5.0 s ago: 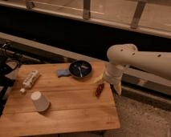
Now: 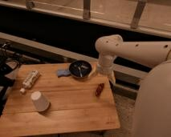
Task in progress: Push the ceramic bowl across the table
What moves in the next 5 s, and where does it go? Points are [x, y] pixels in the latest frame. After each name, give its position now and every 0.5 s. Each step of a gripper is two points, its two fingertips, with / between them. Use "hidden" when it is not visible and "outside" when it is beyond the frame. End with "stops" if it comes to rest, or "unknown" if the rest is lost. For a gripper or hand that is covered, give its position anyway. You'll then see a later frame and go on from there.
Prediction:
robot's right gripper: [91, 79]/[113, 84] [91, 79]/[113, 83] [92, 78]/[112, 81] [97, 74]/[105, 76] [105, 66]/[106, 66] [103, 66]/[104, 66] [100, 67]/[102, 67] [97, 66]/[98, 67] [98, 69]/[99, 69] [97, 71]/[98, 72] [94, 71]/[95, 71]

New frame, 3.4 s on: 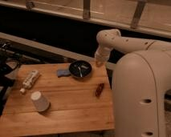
robot's right gripper: [98, 67]/[99, 67] [98, 68]/[99, 68] [98, 71]/[99, 72] [94, 71]/[95, 71] [94, 71]/[95, 72] [93, 73]/[94, 73] [93, 75]/[94, 76] [91, 78]/[93, 78] [90, 76]/[92, 76] [89, 74]/[91, 75] [87, 72]/[89, 73]

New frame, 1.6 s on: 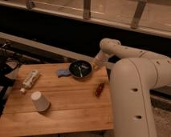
robot's right gripper: [94, 71]/[95, 71] [94, 72]/[94, 72] [94, 73]/[94, 74] [93, 76]/[94, 77] [91, 77]/[92, 78] [90, 76]/[91, 76] [89, 74]/[91, 75] [87, 72]/[89, 73] [87, 71]/[89, 71] stops

